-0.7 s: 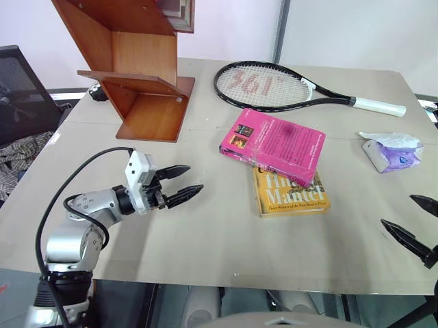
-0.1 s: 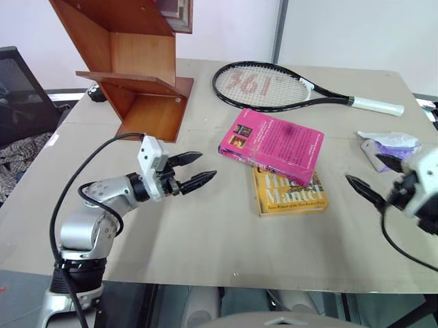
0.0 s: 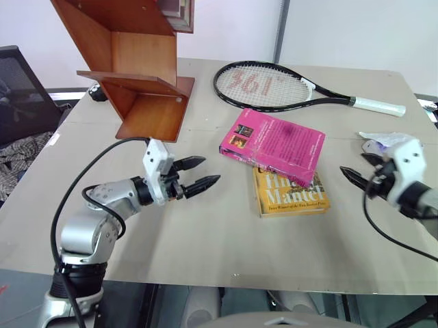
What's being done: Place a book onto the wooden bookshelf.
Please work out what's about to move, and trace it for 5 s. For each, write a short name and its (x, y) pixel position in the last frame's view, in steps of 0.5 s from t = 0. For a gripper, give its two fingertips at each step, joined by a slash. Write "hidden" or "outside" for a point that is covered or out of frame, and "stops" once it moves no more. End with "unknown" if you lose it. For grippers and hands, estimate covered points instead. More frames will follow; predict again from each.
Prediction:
pink book: (273, 145) (271, 145) (268, 145) (264, 145) (259, 146) (259, 146) (258, 144) (249, 131) (241, 118) (235, 85) (191, 57)
left gripper: (206, 159)/(220, 176) (205, 163)/(219, 184) (205, 167)/(217, 192) (204, 172)/(216, 198) (205, 178)/(219, 201) (234, 171)/(236, 182) (251, 161)/(246, 166) (239, 140)/(236, 147) (227, 120)/(226, 129) (221, 84)/(219, 96) (182, 52)/(180, 67)
right gripper: (361, 154)/(339, 167) (343, 152)/(329, 161) (325, 150)/(319, 155) (318, 152)/(316, 156) (342, 165)/(331, 175) (369, 169)/(348, 197) (385, 172)/(357, 210) (383, 166)/(355, 205) (380, 161)/(353, 201) (374, 141)/(347, 182) (366, 128)/(340, 165)

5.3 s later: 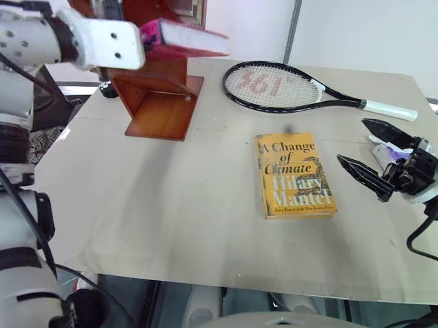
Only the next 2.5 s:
pink book: (166, 41) (146, 52) (140, 60) (133, 67) (140, 66) (143, 66)
left gripper: (159, 33)/(156, 49) (153, 59)/(152, 82) (161, 85)/(162, 116) (168, 111)/(171, 150) (196, 129)/(208, 159) (198, 152)/(213, 176)
right gripper: (362, 120)/(337, 155) (366, 118)/(339, 153) (373, 113)/(343, 150) (379, 109)/(347, 147) (385, 123)/(354, 158) (389, 142)/(359, 173)

